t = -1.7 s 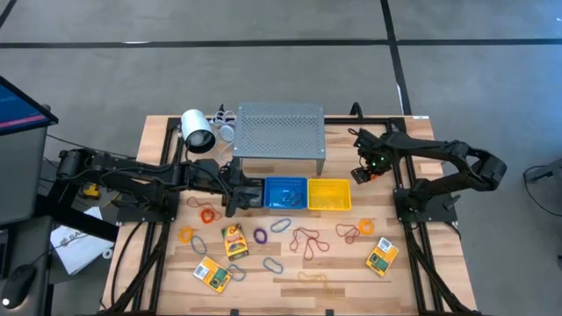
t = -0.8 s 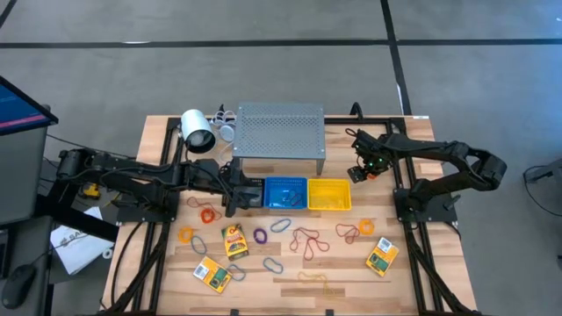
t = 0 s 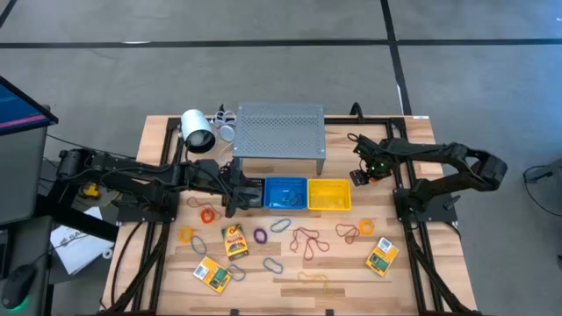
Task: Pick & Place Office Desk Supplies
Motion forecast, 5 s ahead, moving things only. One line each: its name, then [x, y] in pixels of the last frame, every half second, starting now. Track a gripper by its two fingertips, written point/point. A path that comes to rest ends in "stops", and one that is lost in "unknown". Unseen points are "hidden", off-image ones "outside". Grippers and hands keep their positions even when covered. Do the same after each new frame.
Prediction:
red-orange hair tie: [372, 175] [372, 175] [372, 175] hidden hidden hidden hidden [331, 182] hidden hidden hidden
robot's right gripper: [362, 181]/[374, 178] [364, 180]/[372, 178] [368, 178]/[369, 178] [368, 178]/[368, 178] [362, 173]/[362, 173] [355, 169]/[355, 169] [338, 177]/[338, 177] [328, 188]/[328, 188] [324, 200]/[324, 199] [322, 203]/[324, 199] [318, 201]/[322, 191]

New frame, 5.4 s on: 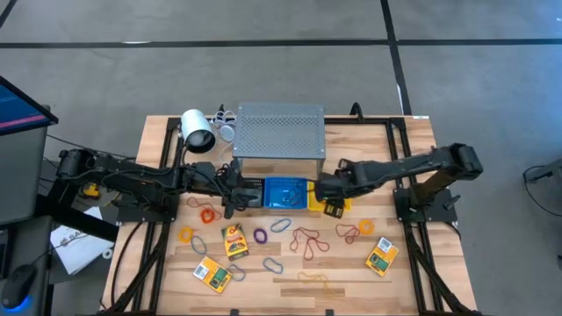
robot's left gripper: [258, 188]/[258, 197] [258, 188]/[258, 197] [259, 195]/[257, 203] [259, 201]/[257, 210] [259, 202]/[257, 211] [260, 199]/[257, 208] [259, 205]/[255, 214] stops
robot's right gripper: [330, 194]/[334, 182] [346, 213]/[350, 201] [338, 241]/[342, 229] [324, 243]/[327, 231] [307, 243]/[309, 230] [316, 236]/[318, 224] [338, 240]/[341, 228] [347, 237]/[351, 226] [352, 235]/[356, 224] stops

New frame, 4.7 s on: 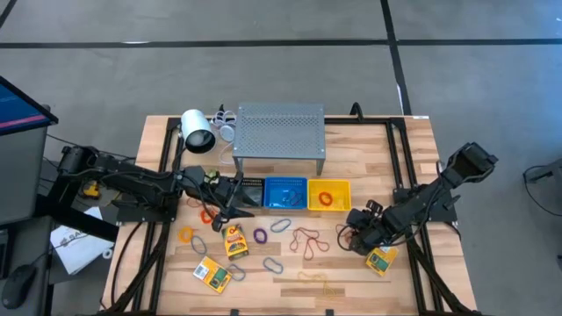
red rubber band: [348, 233] [348, 233] [346, 232] [343, 231] [333, 227] [322, 220] [312, 215] [307, 213] [302, 210] [298, 209] [298, 208]
robot's left gripper: [258, 207]/[255, 216] [258, 207]/[255, 216] [258, 207]/[255, 216] [258, 207]/[255, 216] [258, 207]/[255, 216] [259, 205]/[256, 215] [260, 199]/[258, 209] [271, 200]/[269, 209] [284, 203]/[282, 212] stops
robot's right gripper: [351, 231]/[355, 222] [351, 231]/[354, 225] [353, 228]/[353, 228] [348, 229]/[348, 229] [337, 225]/[337, 225] [326, 219]/[326, 219] [308, 210]/[308, 210] [298, 208]/[298, 208] [298, 208]/[298, 208] [298, 206]/[298, 206] [298, 204]/[298, 204]

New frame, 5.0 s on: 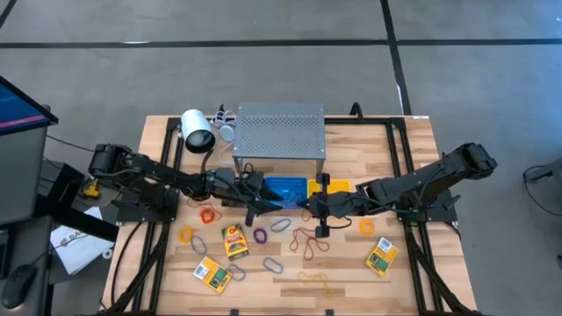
red rubber band: [298, 208] [295, 207] [294, 206] [292, 198] [287, 190] [280, 186] [279, 185] [288, 188] [292, 193] [290, 191] [293, 194]
robot's left gripper: [284, 201]/[282, 208] [283, 204]/[282, 207] [283, 204]/[283, 204] [283, 195]/[283, 195] [276, 185]/[276, 185] [275, 181]/[274, 182] [274, 176]/[274, 176] [291, 183]/[291, 184] [291, 186]/[291, 186] [290, 184]/[290, 184] [294, 188]/[294, 188]
robot's right gripper: [298, 204]/[298, 204] [297, 202]/[297, 202] [294, 202]/[294, 201] [292, 200]/[294, 188] [293, 190]/[298, 173] [298, 188]/[304, 172] [327, 196]/[329, 179] [349, 210]/[343, 194] [350, 202]/[345, 186] stops

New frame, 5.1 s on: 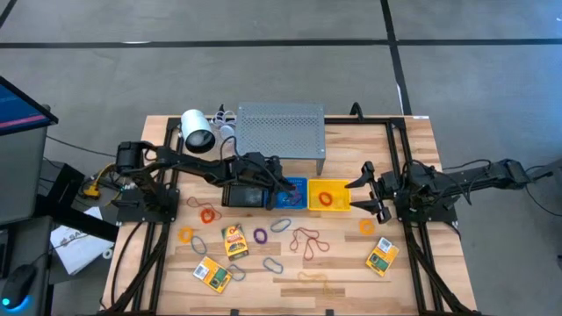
robot's left gripper: [295, 188]/[295, 189] [295, 191]/[295, 191] [292, 194]/[292, 195] [290, 194]/[290, 195] [287, 196]/[287, 196] [292, 200]/[292, 200] [292, 198]/[292, 202] [295, 194]/[296, 202] [289, 190]/[290, 199] [294, 198]/[294, 207] [290, 195]/[289, 205]

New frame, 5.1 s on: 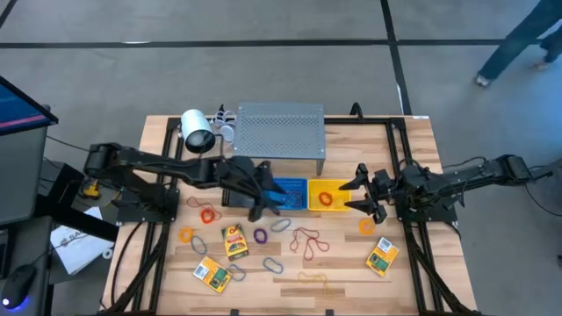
yellow-orange hair tie: [366, 226] [366, 226] [366, 226] hidden hidden hidden hidden hidden hidden [347, 216] [340, 213]
robot's left gripper: [285, 195]/[283, 205] [262, 205]/[258, 216] [257, 207]/[253, 217] [257, 207]/[253, 217] [257, 207]/[253, 217] [257, 207]/[253, 217] [257, 207]/[253, 217] [257, 207]/[253, 217] [257, 206]/[254, 217] [265, 206]/[263, 216] [274, 200]/[273, 210]
robot's right gripper: [344, 203]/[339, 189] [342, 212]/[339, 199] [358, 217]/[363, 206] [367, 222]/[374, 211] [367, 226]/[373, 214] [367, 227]/[372, 217] [371, 224]/[371, 223] [374, 221]/[374, 221] [363, 214]/[363, 214] [349, 211]/[349, 211] [338, 200]/[338, 200]

